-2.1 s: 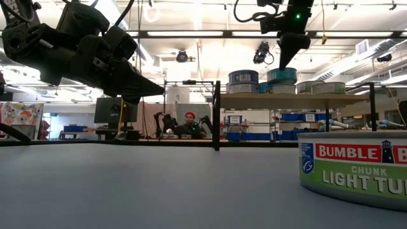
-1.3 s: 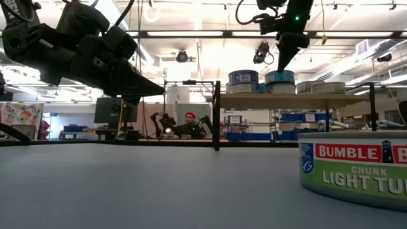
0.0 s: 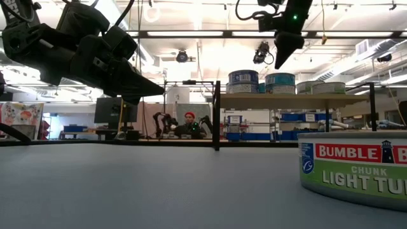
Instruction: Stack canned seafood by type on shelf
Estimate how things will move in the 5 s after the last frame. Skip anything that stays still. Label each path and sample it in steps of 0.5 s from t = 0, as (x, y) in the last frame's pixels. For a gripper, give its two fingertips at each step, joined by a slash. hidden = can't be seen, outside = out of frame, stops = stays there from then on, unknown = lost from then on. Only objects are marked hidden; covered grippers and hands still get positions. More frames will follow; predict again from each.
robot's left gripper: (162, 90)/(162, 90) (161, 92)/(161, 92) (161, 92)/(161, 92) (161, 93)/(161, 92) (161, 93)/(161, 93) (160, 90)/(160, 90) (158, 78)/(158, 78) (163, 56)/(163, 56) (163, 60)/(163, 60) (163, 61)/(163, 61) (162, 65)/(162, 65)
robot's right gripper: (277, 69)/(277, 68) (273, 76)/(273, 76) (277, 77)/(277, 77) (275, 77)/(275, 77) (272, 69)/(272, 69) (280, 51)/(280, 51) (297, 40)/(297, 41) (324, 70)/(323, 71) (287, 117)/(286, 117) (317, 87)/(317, 88) (361, 122)/(360, 122)

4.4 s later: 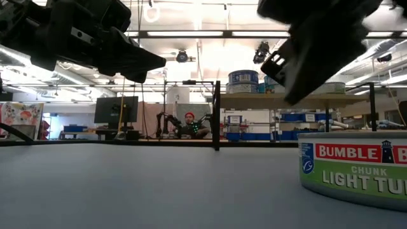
green Bumble Bee tuna can: (371, 170) (371, 170) (371, 170) (324, 162) (277, 154) (259, 151) (256, 151) (234, 151) (228, 151) (220, 150) (219, 150)
robot's left gripper: (163, 61)/(163, 61) (162, 65)/(162, 65) (162, 65)/(162, 65) (162, 65)/(162, 65) (162, 65)/(162, 65) (161, 66)/(161, 66) (158, 67)/(158, 67) (163, 65)/(162, 65) (164, 68)/(164, 68) (168, 68)/(168, 68) (184, 54)/(184, 54)
robot's right gripper: (291, 101)/(290, 101) (361, 119)/(360, 120) (321, 118)/(320, 118) (381, 132)/(380, 132) (279, 138)/(278, 138) (259, 115)/(258, 116) (299, 134)/(298, 134) (263, 131)/(263, 131) (286, 137)/(286, 137) (256, 139)/(256, 139) (269, 95)/(268, 95)

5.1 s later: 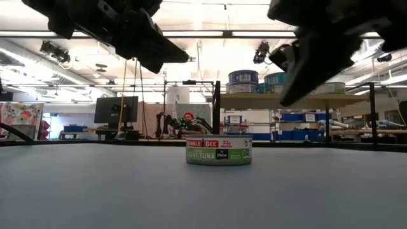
green Bumble Bee tuna can: (219, 150) (219, 150) (217, 148) (211, 146) (212, 146) (212, 146) (207, 146) (207, 147) (207, 147) (206, 147) (204, 145)
robot's left gripper: (185, 57)/(185, 57) (213, 110)/(213, 110) (220, 132)/(220, 132) (204, 123)/(202, 125) (204, 137)/(201, 142) (204, 139)/(203, 141) (204, 139)/(204, 139) (202, 135)/(202, 135) (204, 120)/(201, 122) (200, 140)/(195, 146) (198, 144)/(198, 144)
robot's right gripper: (282, 101)/(281, 101) (292, 125)/(292, 125) (293, 126)/(293, 126) (294, 126)/(294, 126) (292, 124)/(291, 124) (290, 122)/(289, 122) (290, 120)/(286, 121) (284, 111)/(275, 108) (281, 109)/(271, 104) stops

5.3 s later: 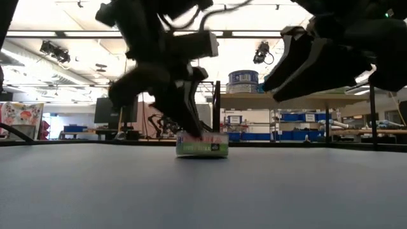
green Bumble Bee tuna can: (202, 144) (204, 135) (205, 129) (207, 129) (213, 142) (219, 150) (219, 150) (219, 150) (221, 150) (211, 148) (211, 148)
robot's left gripper: (198, 136)/(198, 136) (207, 115)/(207, 115) (211, 103)/(211, 103) (211, 104)/(211, 104) (213, 82)/(213, 82) (209, 78)/(209, 78) (190, 102)/(189, 103) (191, 117)/(179, 124) (194, 135)/(184, 142) (193, 134)/(192, 134) (196, 123)/(195, 124)
robot's right gripper: (275, 99)/(264, 90) (269, 93)/(255, 77) (261, 105)/(252, 87) (261, 110)/(253, 94) (247, 87)/(242, 77) (253, 97)/(245, 87) (260, 95)/(251, 91) (257, 96)/(249, 92) (256, 95)/(248, 91) (256, 95)/(248, 92) (267, 105)/(255, 98)

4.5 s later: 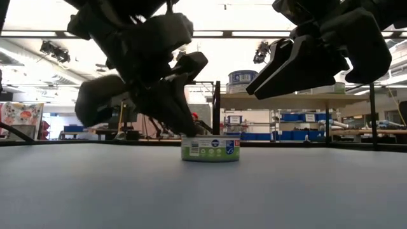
green Bumble Bee tuna can: (211, 148) (211, 148) (212, 148) (213, 145) (216, 139) (218, 134) (218, 133) (223, 139) (228, 146) (226, 146) (222, 145)
robot's left gripper: (193, 134)/(192, 134) (196, 123)/(195, 124) (199, 141)/(190, 149) (199, 140)/(199, 140) (216, 117)/(216, 117) (219, 113)/(219, 113) (221, 112)/(221, 112) (222, 106)/(222, 106) (220, 113)/(219, 113) (214, 132)/(211, 137) (215, 140)/(211, 146)
robot's right gripper: (256, 95)/(248, 92) (267, 105)/(255, 98) (265, 103)/(253, 95) (265, 102)/(253, 95) (265, 105)/(253, 93) (242, 135)/(239, 109) (223, 136)/(224, 111) (223, 123)/(223, 122) (246, 115)/(245, 107) (261, 109)/(260, 103) (260, 108)/(258, 102)

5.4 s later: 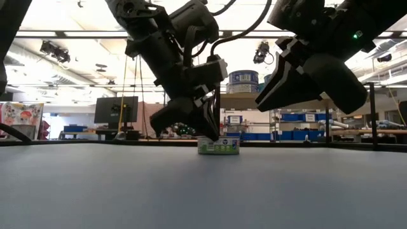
green Bumble Bee tuna can: (218, 145) (225, 141) (230, 138) (232, 135) (229, 132) (230, 122) (248, 84) (280, 54) (298, 51) (312, 61) (328, 71)
robot's left gripper: (216, 139)/(216, 139) (229, 126)/(229, 126) (233, 123)/(233, 123) (235, 121)/(235, 121) (239, 107)/(239, 107) (233, 69)/(233, 68) (206, 40)/(206, 40) (199, 41)/(199, 41) (199, 36)/(199, 36) stops
robot's right gripper: (260, 109)/(258, 102) (263, 139)/(258, 120) (248, 146)/(244, 117) (241, 143)/(238, 122) (239, 137)/(238, 126) (240, 129)/(238, 117) (257, 88)/(255, 79) (291, 44)/(287, 37) (303, 49)/(301, 43) (314, 57)/(314, 52) (332, 72)/(330, 65)

